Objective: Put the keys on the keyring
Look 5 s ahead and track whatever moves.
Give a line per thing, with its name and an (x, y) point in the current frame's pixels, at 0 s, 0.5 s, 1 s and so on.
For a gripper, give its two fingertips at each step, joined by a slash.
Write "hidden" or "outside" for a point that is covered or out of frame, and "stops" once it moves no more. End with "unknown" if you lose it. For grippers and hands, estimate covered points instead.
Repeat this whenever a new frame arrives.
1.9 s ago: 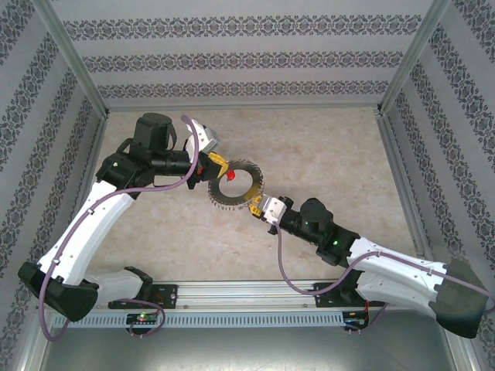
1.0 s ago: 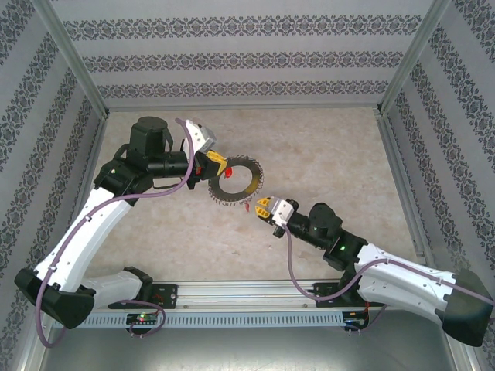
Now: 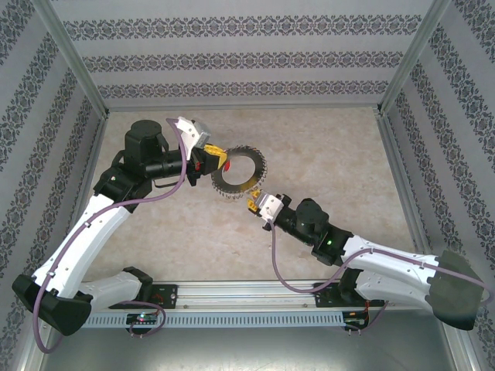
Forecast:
metal disc with keyrings: (239, 172) (239, 172) (239, 171) (240, 170) (240, 170) (240, 170) (240, 171) (240, 170) (235, 173) (232, 175) (230, 177)
second red-tagged key: (254, 196) (253, 195) (253, 194) (254, 194) (254, 195) (254, 195) (254, 194) (254, 195) (243, 197) (239, 200) (238, 203)
robot's right gripper: (248, 199)/(251, 194) (249, 196)/(253, 191) (250, 195)/(254, 191) (250, 203)/(252, 199) (244, 200)/(247, 196) (246, 198)/(249, 193) (247, 198)/(249, 193) (246, 197)/(249, 192) (274, 193)/(277, 189) (263, 199)/(265, 195) (244, 204)/(246, 200)

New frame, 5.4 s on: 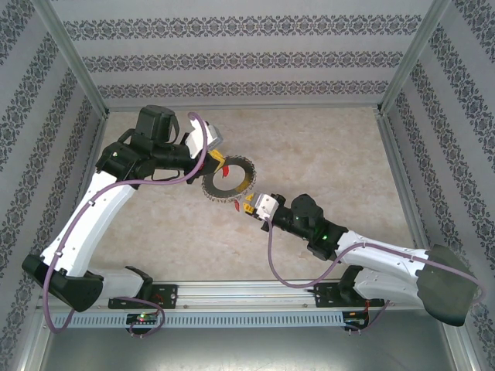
robot's right gripper: (244, 203)/(246, 199) (242, 203)/(243, 199) (236, 207)/(238, 204) (233, 201)/(235, 196) (234, 199)/(237, 194) (233, 197)/(236, 193) (233, 194)/(236, 190) (234, 192)/(237, 188) (236, 190)/(238, 188) (240, 190)/(240, 190) (254, 199)/(254, 199)

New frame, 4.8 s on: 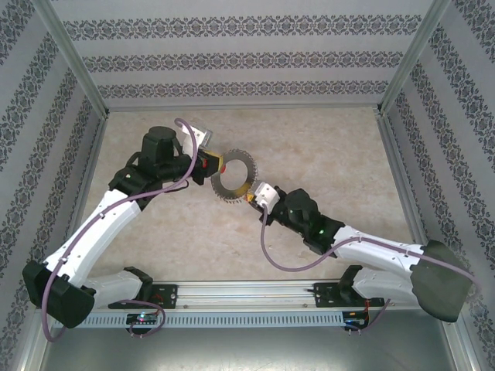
metal disc with keyrings: (234, 175) (235, 195) (243, 211) (257, 216) (244, 223) (247, 224) (247, 224) (244, 227) stops
red-tagged key: (223, 169) (218, 190) (223, 205) (256, 206) (253, 229) (250, 237) stops
second red-tagged key: hidden hidden (256, 213) hidden (253, 216) (247, 220) stops
robot's left gripper: (222, 160)/(222, 160) (219, 176)/(227, 177) (207, 185)/(221, 185) (198, 182)/(212, 182) (218, 185)/(224, 193) (233, 199)/(235, 210) (242, 207)/(242, 219) (244, 208)/(244, 220) (243, 208)/(243, 217) (242, 212)/(242, 220) (243, 215)/(243, 218)
robot's right gripper: (249, 194)/(249, 194) (256, 205)/(256, 205) (256, 207)/(256, 206) (253, 208)/(253, 208) (250, 209)/(251, 208) (250, 212)/(250, 212) (248, 213)/(248, 213) (245, 215)/(245, 214) stops

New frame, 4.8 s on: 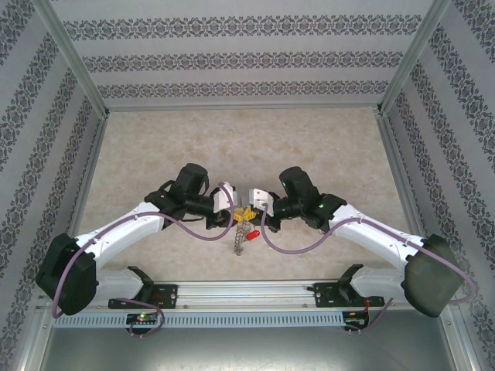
metal disc with keyrings: (242, 230) (243, 228) (243, 225) (242, 220) (242, 215) (242, 215) (242, 215) (242, 214) (241, 213) stops
second red-tagged key: (247, 220) (248, 219) (248, 216) (248, 210) (247, 205) (246, 205) (245, 205) (245, 205) (244, 204) stops
black-tagged key: (323, 227) hidden hidden hidden (323, 227) (318, 227) (314, 226) (309, 226) stops
robot's left gripper: (243, 212)/(243, 219) (244, 216)/(244, 216) (246, 212)/(246, 213) (241, 204)/(241, 205) (241, 203)/(241, 204) (241, 203)/(241, 203) (241, 203)/(241, 203) (240, 202)/(240, 203) stops
robot's right gripper: (245, 217)/(245, 217) (246, 216)/(246, 215) (263, 211)/(266, 203) (314, 187)/(320, 189) (321, 212)/(328, 217) (323, 224)/(330, 228) (315, 227)/(317, 228) (305, 216)/(314, 218) (309, 219)/(319, 222) (305, 224)/(313, 225) (305, 226)/(312, 226)

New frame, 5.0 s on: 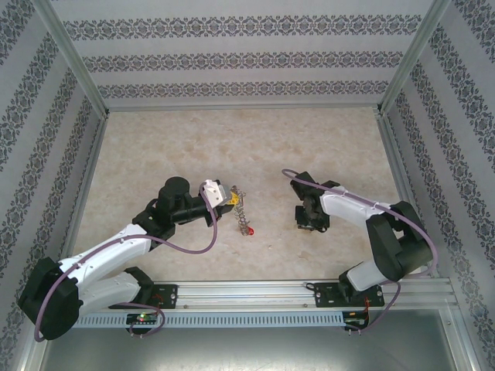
metal disc with keyrings: (240, 211) (240, 211) (240, 210) (240, 210) (240, 210) (239, 211) (239, 210) (242, 215) (245, 217) stops
second red-tagged key: (242, 201) (242, 201) (242, 201) (241, 201) (241, 201) (241, 201) (241, 201) (244, 205) (248, 208) stops
black-tagged key: (307, 225) (305, 223) (305, 223) (305, 223) (305, 223) (305, 223) (299, 221) (281, 211) (269, 211) (258, 212) (252, 211)
robot's left gripper: (238, 199)/(238, 199) (238, 199)/(238, 199) (238, 198)/(238, 199) (237, 198)/(238, 198) (237, 198)/(238, 198) (237, 199)/(237, 199) (237, 199)/(237, 199) (240, 204)/(241, 204) (245, 206)/(245, 206) stops
robot's right gripper: (305, 226)/(312, 226) (303, 220)/(310, 220) (300, 221)/(308, 221) (304, 223)/(308, 222) (304, 225)/(308, 224) (306, 226)/(308, 225) (299, 216)/(299, 216) (282, 205)/(282, 205) (267, 207)/(267, 207) (257, 207)/(258, 207) (250, 207)/(250, 207)

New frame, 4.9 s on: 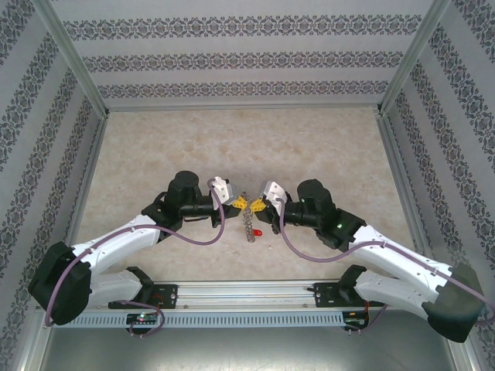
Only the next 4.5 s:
red-tagged key: (256, 232) (256, 232) (254, 232) (245, 233) (261, 229) (244, 234) (249, 225) stops
second red-tagged key: (251, 209) (250, 209) (247, 209) (246, 209) (251, 212) (256, 213) (258, 215) (257, 218) stops
robot's right gripper: (251, 208)/(251, 208) (249, 202)/(249, 201) (251, 198)/(251, 198) (252, 195)/(253, 195) (251, 193)/(251, 193) (252, 197)/(252, 197) (253, 200)/(253, 199) stops

